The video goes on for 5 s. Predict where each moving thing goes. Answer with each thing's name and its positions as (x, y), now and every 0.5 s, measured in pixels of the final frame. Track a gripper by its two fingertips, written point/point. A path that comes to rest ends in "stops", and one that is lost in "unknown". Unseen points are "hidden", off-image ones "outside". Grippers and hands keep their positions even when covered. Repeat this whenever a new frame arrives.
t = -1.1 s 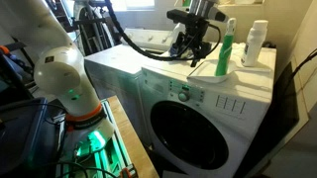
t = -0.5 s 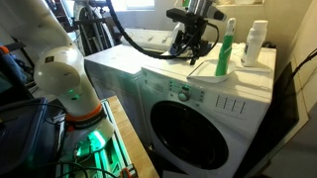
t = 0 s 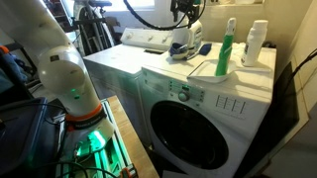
gripper: (189, 29)/(176, 23) (188, 26)/(175, 20) (175, 23)/(161, 20) (181, 28)/(167, 27) (182, 28)/(167, 28) (189, 28)/(175, 30) (197, 26)/(184, 30) (189, 33)/(179, 37) (189, 41)/(180, 44) (192, 46)/(184, 50) (192, 50)/(188, 52)

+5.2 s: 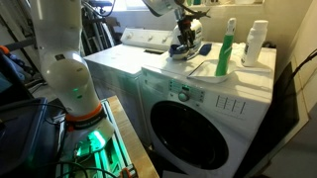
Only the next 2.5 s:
small silver and dark cylindrical object: (182, 48) (193, 36) (200, 43) (203, 50) (205, 56) (207, 62)
gripper: (193, 48)/(188, 50) (204, 32)/(200, 34) (211, 36)/(206, 36) (212, 46)/(206, 47) (214, 49)/(207, 51) (216, 56)/(208, 58)

